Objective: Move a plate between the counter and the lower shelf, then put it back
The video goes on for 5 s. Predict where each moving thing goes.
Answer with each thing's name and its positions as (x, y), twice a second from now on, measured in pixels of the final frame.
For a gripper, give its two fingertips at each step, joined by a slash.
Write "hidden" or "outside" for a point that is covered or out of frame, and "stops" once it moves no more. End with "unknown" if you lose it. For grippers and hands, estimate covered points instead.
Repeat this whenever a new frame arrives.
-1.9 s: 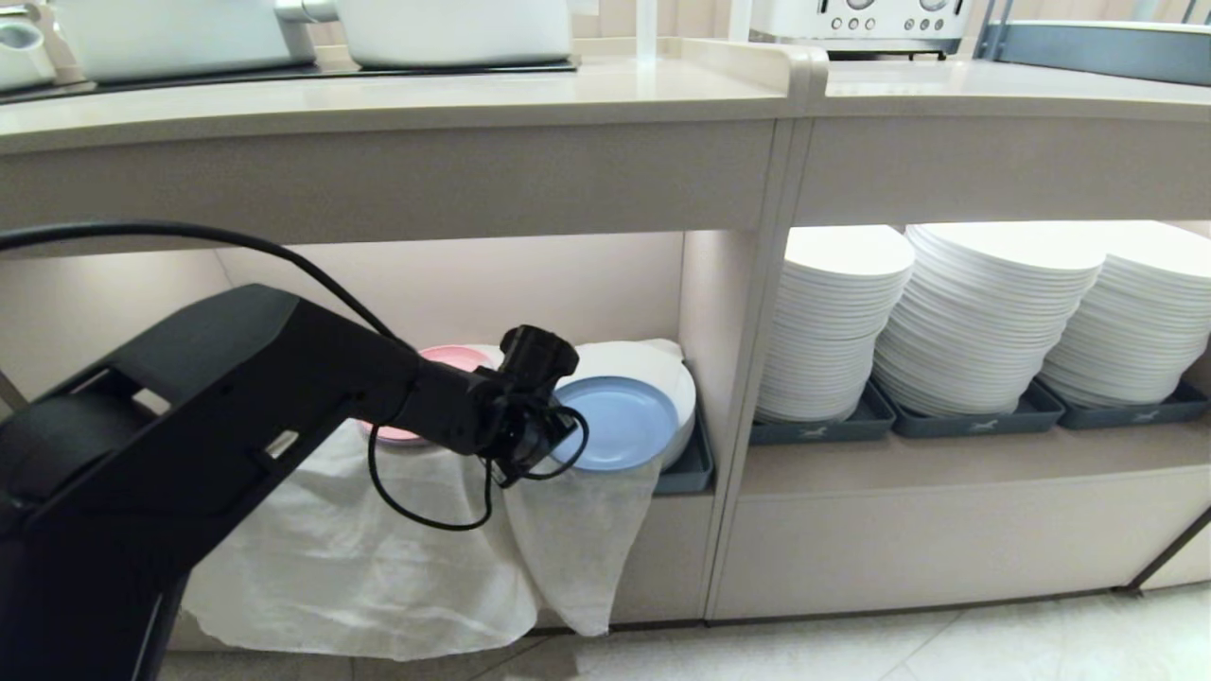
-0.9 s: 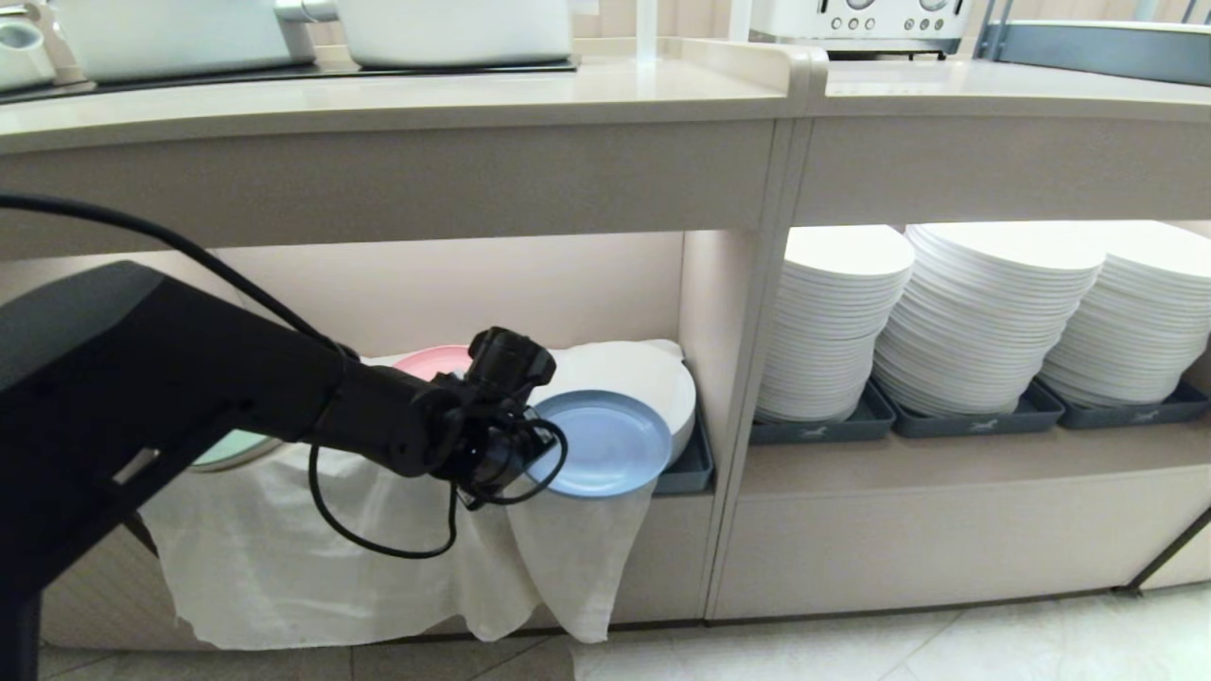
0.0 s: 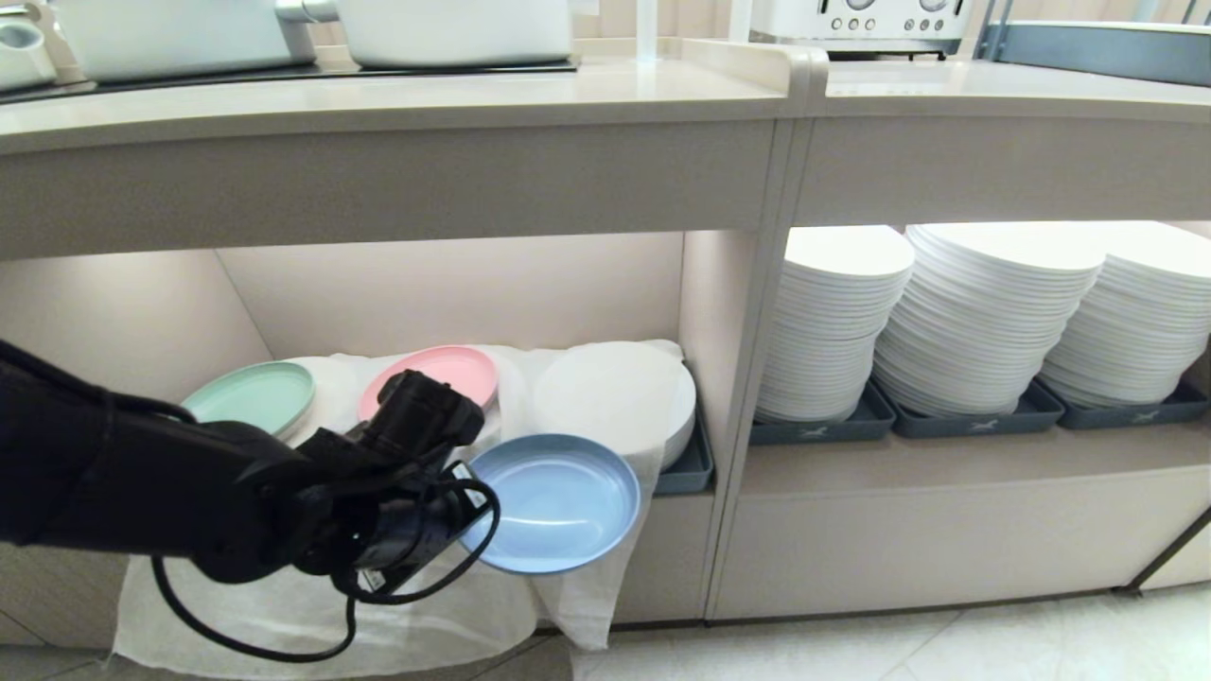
blue plate: (545, 503) (505, 557) (463, 615) (422, 661) (414, 661) (404, 672) stops
robot's left gripper: (459, 528)/(464, 523) (405, 578)/(411, 573) (352, 641)/(359, 636) outside outside outside outside stops

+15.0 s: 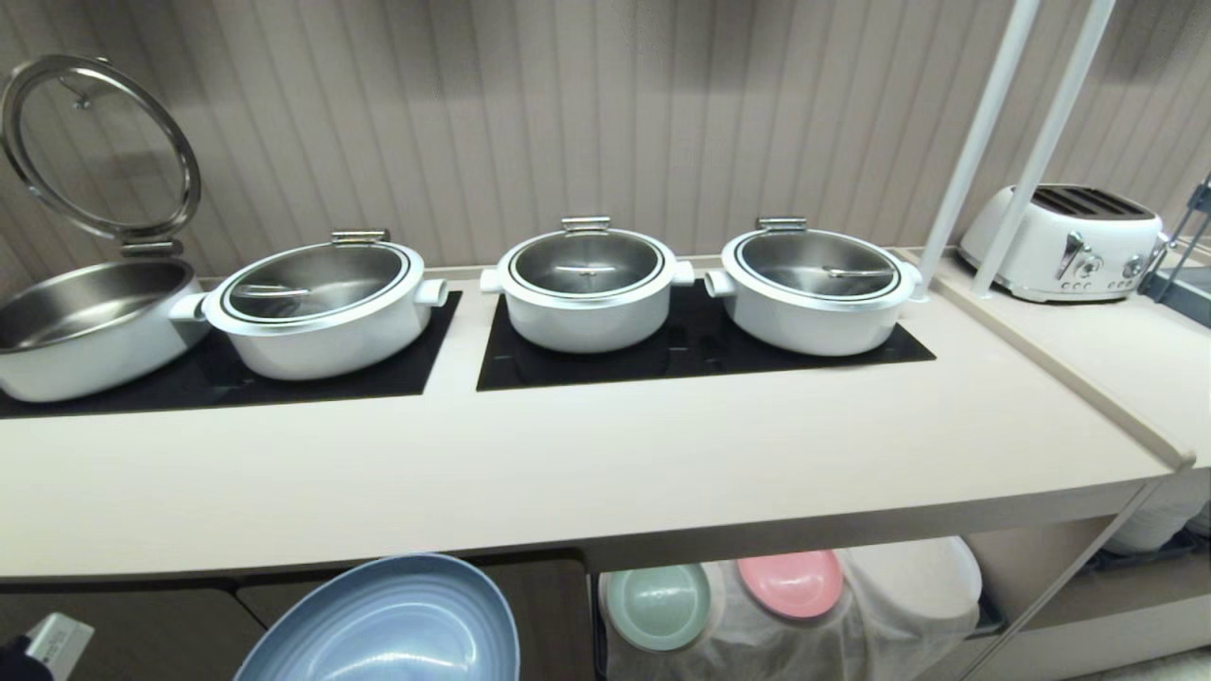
blue plate: (369, 679) (374, 673) (394, 637) (427, 535) (455, 445) (449, 437) (446, 438) (445, 442) (443, 445) (438, 455) (436, 461)
robot's left gripper: outside outside outside/(280, 678) (338, 567)/(345, 562) (371, 470)/(376, 465) (378, 449)/(382, 445) (372, 469)/(376, 465) (377, 476)/(381, 472) (375, 477)/(379, 473) (368, 498)/(372, 494) (358, 508)/(382, 486)

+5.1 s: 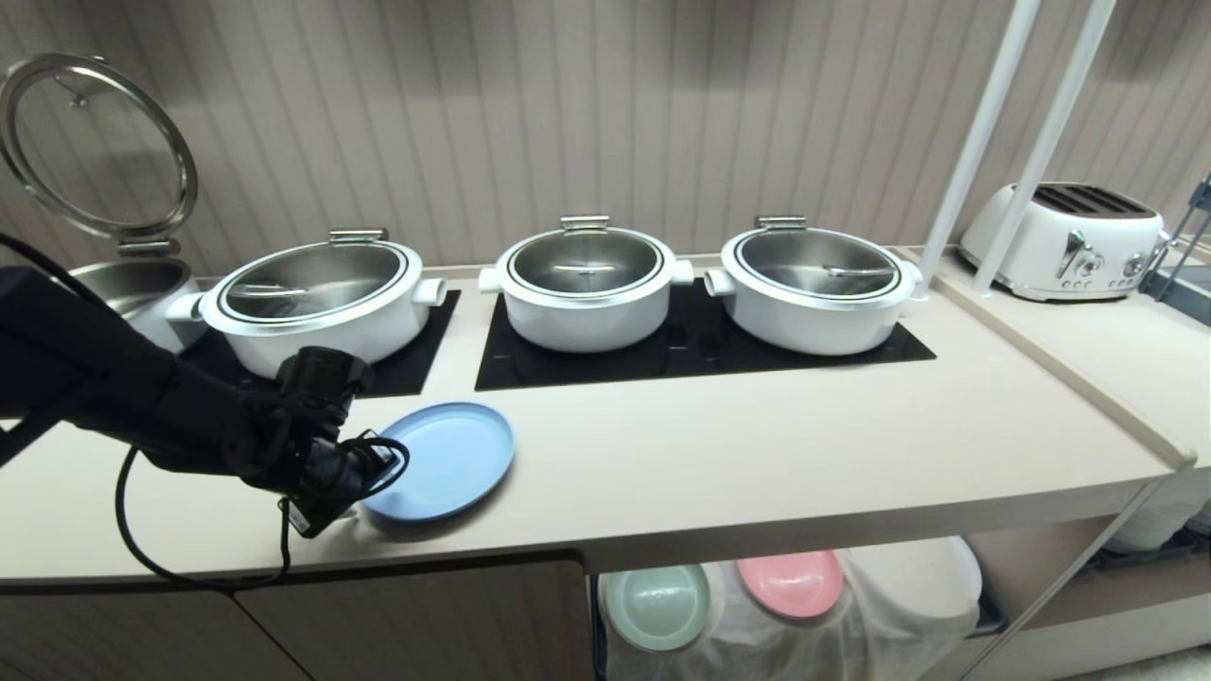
robot's left gripper: (354, 510)/(388, 479) (342, 503)/(398, 452) (335, 494)/(399, 435) (330, 486)/(393, 428) (345, 465)/(353, 458) (320, 473)/(323, 471) (271, 458)/(273, 456) (144, 420)/(148, 419) (49, 520)/(54, 520) (17, 651)/(22, 651) outside

